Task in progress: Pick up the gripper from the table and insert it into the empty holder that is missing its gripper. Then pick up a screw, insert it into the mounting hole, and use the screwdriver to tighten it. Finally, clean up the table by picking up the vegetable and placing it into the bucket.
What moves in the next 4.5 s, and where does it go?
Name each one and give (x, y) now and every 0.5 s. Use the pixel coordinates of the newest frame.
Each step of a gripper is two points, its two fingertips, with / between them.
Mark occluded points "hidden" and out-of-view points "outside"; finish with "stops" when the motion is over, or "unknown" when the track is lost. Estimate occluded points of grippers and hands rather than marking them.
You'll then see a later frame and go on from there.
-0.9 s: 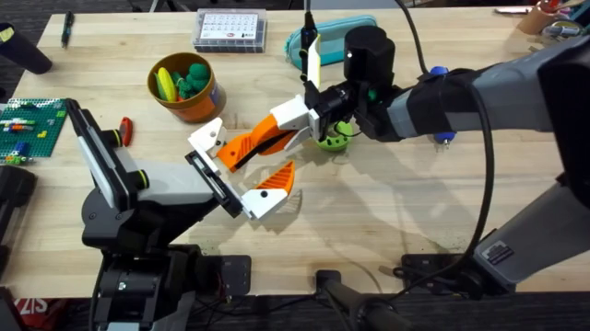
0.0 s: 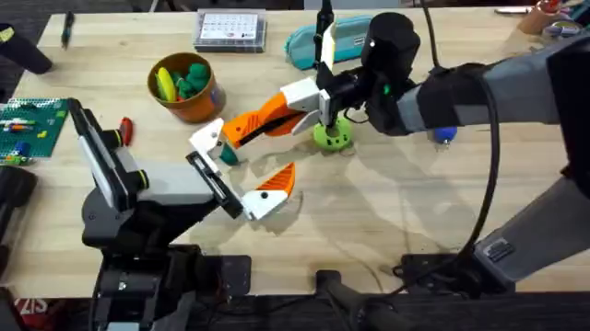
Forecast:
orange gripper finger piece: (245, 127) (242, 132) (240, 137) (237, 142) (236, 141) (236, 141) (238, 143) (241, 145) (244, 145) (247, 146)
left gripper: (294, 162)/(251, 119) (295, 165)/(254, 121) (297, 169)/(256, 124) (298, 172)/(259, 127) (297, 170)/(258, 125) (296, 170)/(258, 125) (298, 174)/(262, 128) (300, 178)/(265, 131) (302, 182)/(270, 134) (304, 186)/(274, 137)
right gripper: (257, 125)/(265, 134) (252, 130)/(259, 139) (247, 134)/(254, 143) (242, 139)/(249, 148) (240, 139)/(248, 148) (239, 139)/(247, 149) (237, 143)/(245, 154) (237, 138)/(248, 154) (243, 123)/(258, 150) (248, 109)/(267, 145)

